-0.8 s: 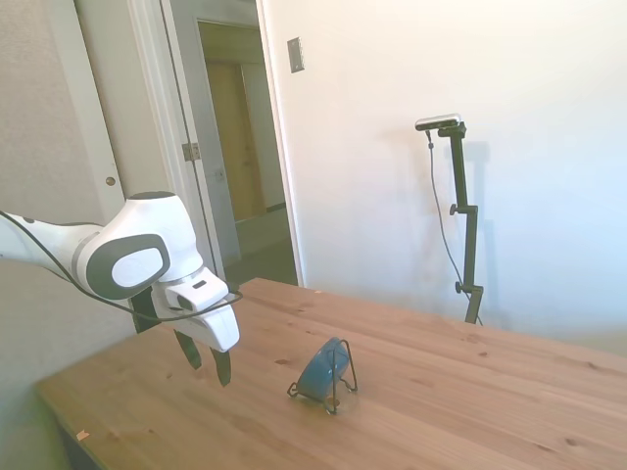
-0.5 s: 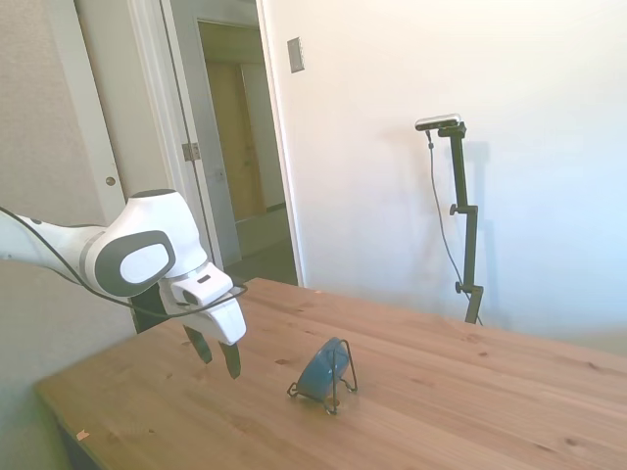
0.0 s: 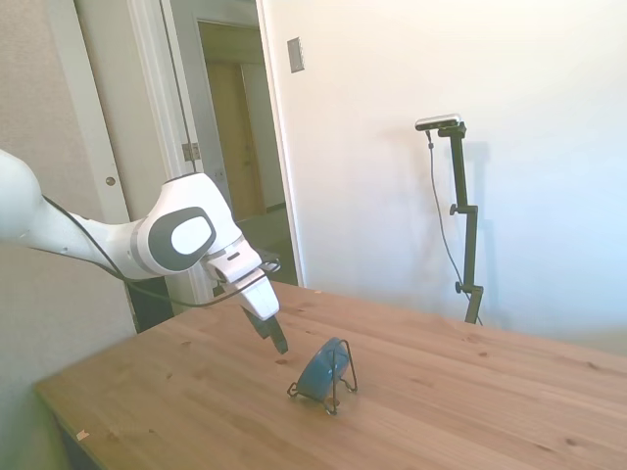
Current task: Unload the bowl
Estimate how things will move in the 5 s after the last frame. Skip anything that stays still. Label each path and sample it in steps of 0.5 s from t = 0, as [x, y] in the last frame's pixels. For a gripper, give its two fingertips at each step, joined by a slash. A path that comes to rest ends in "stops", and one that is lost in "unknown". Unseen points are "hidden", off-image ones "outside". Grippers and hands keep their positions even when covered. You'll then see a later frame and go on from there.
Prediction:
blue bowl: [324, 370] [324, 370] [324, 370] [324, 370] [324, 370] [322, 367] [318, 360] [315, 354] [314, 329] [311, 311] [299, 319]
gripper: [281, 349]/[264, 335] [297, 351]/[284, 339] [314, 362]/[301, 352] [325, 375]/[312, 365] [328, 378]/[315, 368] [328, 378]/[320, 372] [330, 375]/[327, 373] [321, 363]/[321, 363] [303, 338]/[303, 338] [319, 326]/[319, 326] [303, 336]/[303, 336]

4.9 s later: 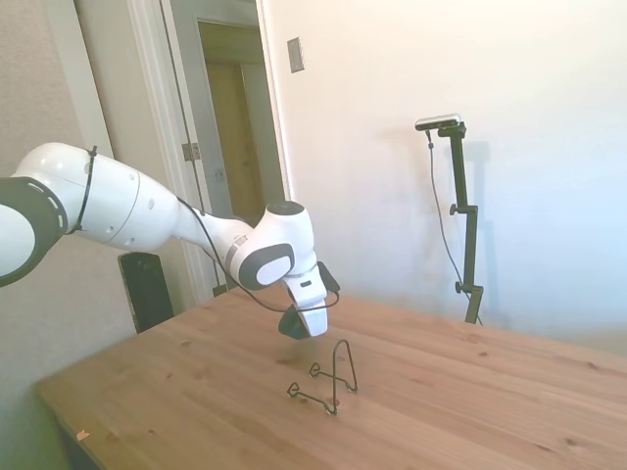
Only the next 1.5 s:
blue bowl: [300, 317] [295, 325] [295, 331] [300, 333]

